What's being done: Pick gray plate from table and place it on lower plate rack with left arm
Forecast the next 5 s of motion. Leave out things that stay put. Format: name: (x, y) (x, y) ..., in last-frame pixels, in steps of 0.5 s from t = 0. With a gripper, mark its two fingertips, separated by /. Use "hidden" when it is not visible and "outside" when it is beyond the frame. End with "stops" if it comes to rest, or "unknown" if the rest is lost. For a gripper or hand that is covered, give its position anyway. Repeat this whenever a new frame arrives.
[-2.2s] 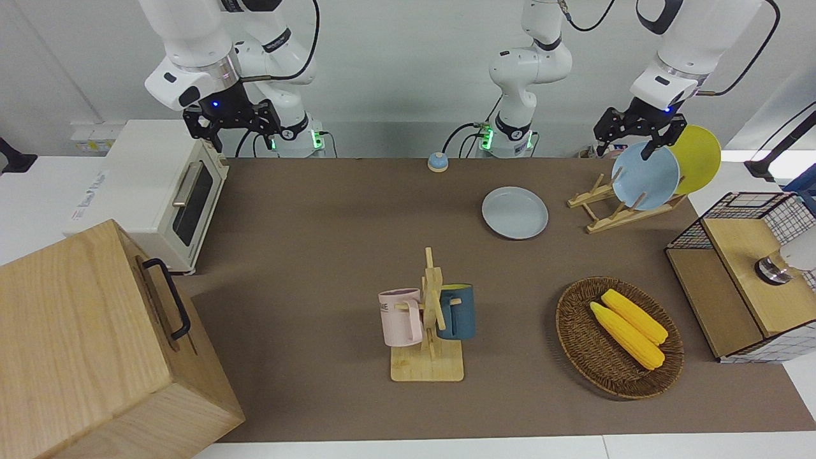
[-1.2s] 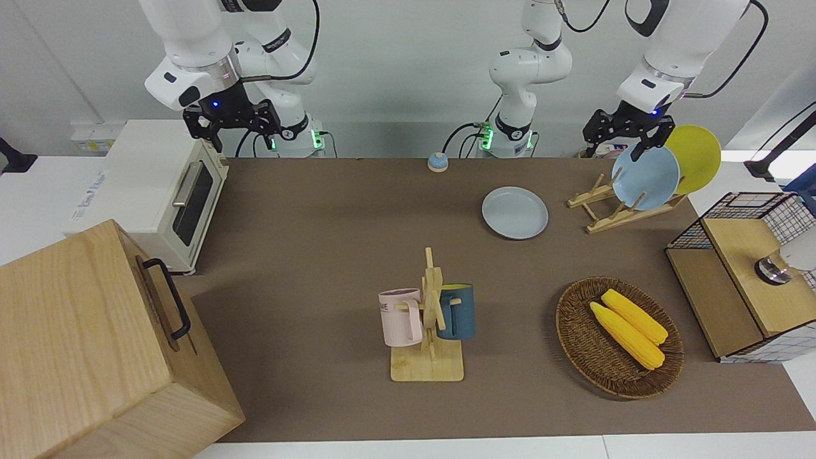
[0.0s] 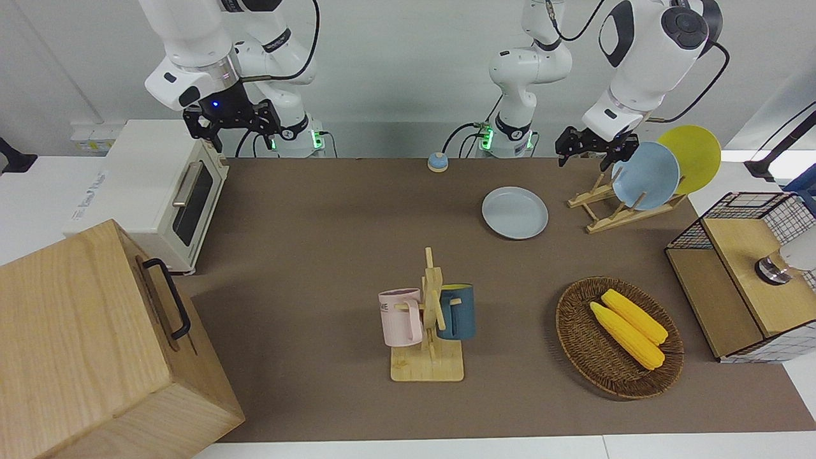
gray plate: (515, 213) (515, 213) (515, 213) (515, 213) (515, 213) (515, 213) (515, 213) (514, 213) (516, 211) (522, 199) (535, 186)
robot's left gripper: (563, 163)/(601, 167) (555, 173)/(591, 176) (546, 188)/(580, 190) (538, 200)/(569, 201) (535, 205)/(565, 206) (531, 211)/(560, 212) (533, 214)/(553, 215) (542, 217)/(544, 217) (544, 216)/(545, 216) (554, 201)/(555, 202) (573, 173)/(574, 173)

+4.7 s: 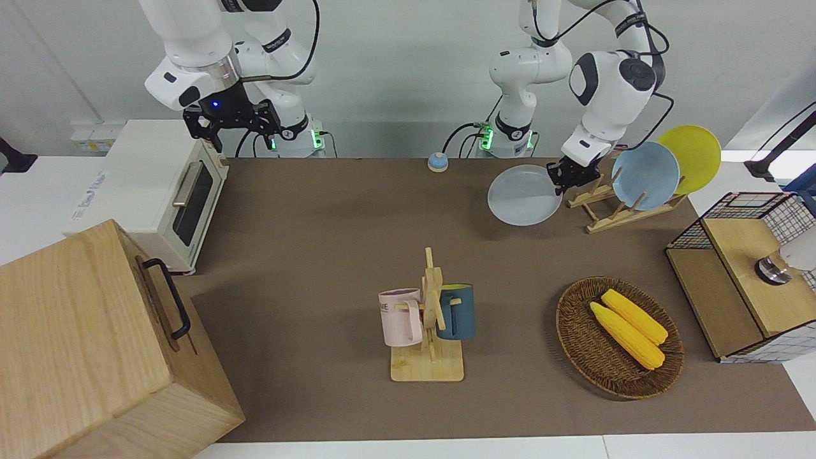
gray plate: (524, 195) (540, 182) (556, 169) (583, 163) (604, 164) (617, 170) (614, 180) (610, 186) (608, 191) stops
robot's left gripper: (559, 192)/(561, 192) (578, 168)/(580, 168) (592, 162)/(594, 162) (620, 152)/(621, 151) (640, 143)/(641, 142) (652, 146)/(654, 145) (643, 158)/(645, 158) (638, 166)/(639, 165) (633, 176)/(635, 176) (622, 180)/(646, 171) (614, 183)/(650, 168)

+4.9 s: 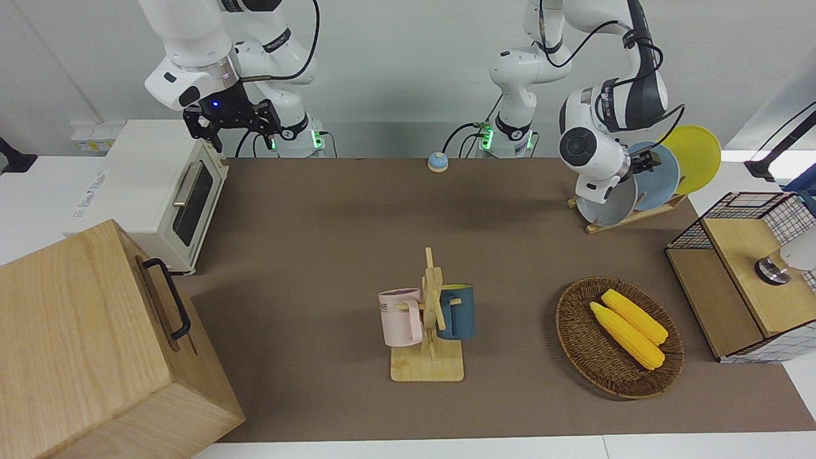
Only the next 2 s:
robot's left gripper: (615, 182)/(651, 168) (605, 183)/(643, 171) (588, 180)/(627, 173) (584, 171)/(625, 171) (579, 166)/(620, 169)

